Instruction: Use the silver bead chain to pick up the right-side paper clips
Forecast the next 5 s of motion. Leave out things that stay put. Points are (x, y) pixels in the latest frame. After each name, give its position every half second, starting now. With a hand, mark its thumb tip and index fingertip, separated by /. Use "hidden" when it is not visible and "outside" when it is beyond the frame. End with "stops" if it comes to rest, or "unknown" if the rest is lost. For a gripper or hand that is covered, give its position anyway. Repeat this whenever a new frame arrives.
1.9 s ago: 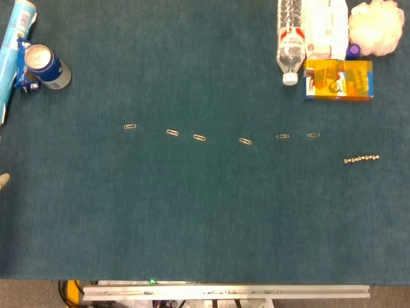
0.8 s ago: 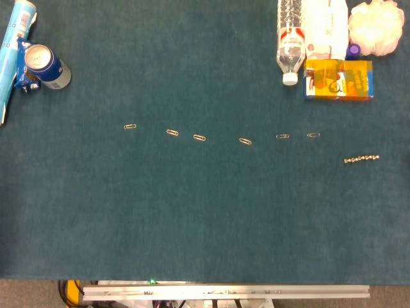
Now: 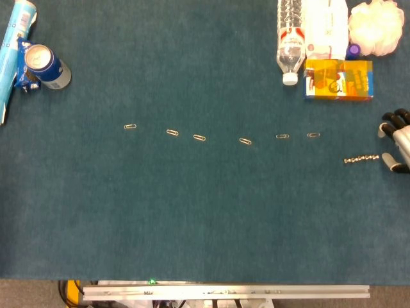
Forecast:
right robot hand: (384, 155)/(381, 135) (382, 165)/(378, 139) (377, 164)/(376, 145) (374, 163)/(375, 147) (371, 163)/(372, 149) (370, 163)/(371, 150) (369, 162)/(370, 150) (370, 162)/(373, 152) (371, 162)/(374, 153) stops

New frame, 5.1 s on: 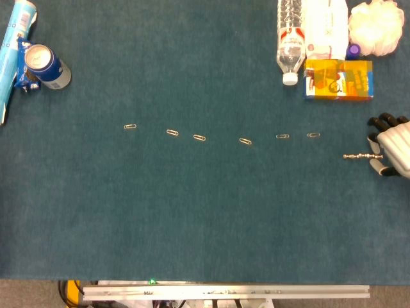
silver bead chain: (363, 156) (363, 151) (356, 142) (345, 131) (331, 127) (316, 127) (302, 129) (304, 130) (299, 127) (283, 128) (269, 130)
metal paper clip: (313, 135) (313, 135) (313, 135) (313, 135) (309, 134) (299, 133) (288, 135) (290, 135) (286, 133) (270, 134) (257, 136)
metal paper clip: (283, 136) (283, 136) (283, 136) (283, 136) (283, 136) (283, 136) (283, 136) (287, 136) (283, 133) (266, 135) (254, 137)
right robot hand: (372, 161)/(377, 152) (370, 155)/(375, 146) (363, 145)/(368, 136) (350, 134)/(356, 125) (337, 130)/(341, 121) (321, 128)/(325, 119) (308, 130)/(312, 121) (310, 131)/(314, 122) (305, 129)/(308, 120) (288, 129)/(291, 120) (274, 131)/(276, 122)

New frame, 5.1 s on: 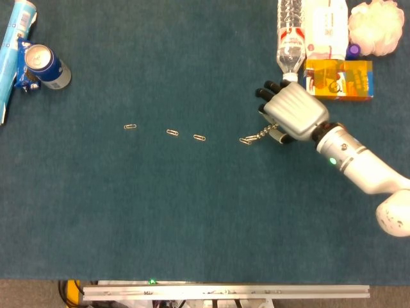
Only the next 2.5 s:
silver bead chain: (266, 131) (258, 133) (258, 134) (281, 135) (300, 139) (309, 138)
metal paper clip: (254, 137) (247, 140) (247, 140) (269, 141) (288, 146) (297, 146)
metal paper clip: (251, 138) (244, 141) (245, 141) (266, 141) (285, 146) (296, 147)
metal paper clip: (245, 141) (245, 141) (246, 137) (267, 138) (286, 144) (296, 146)
right robot hand: (271, 132)/(273, 123) (263, 133)/(265, 125) (264, 133)/(266, 125) (287, 136)/(289, 127) (309, 145)/(302, 123) (323, 152)/(301, 110)

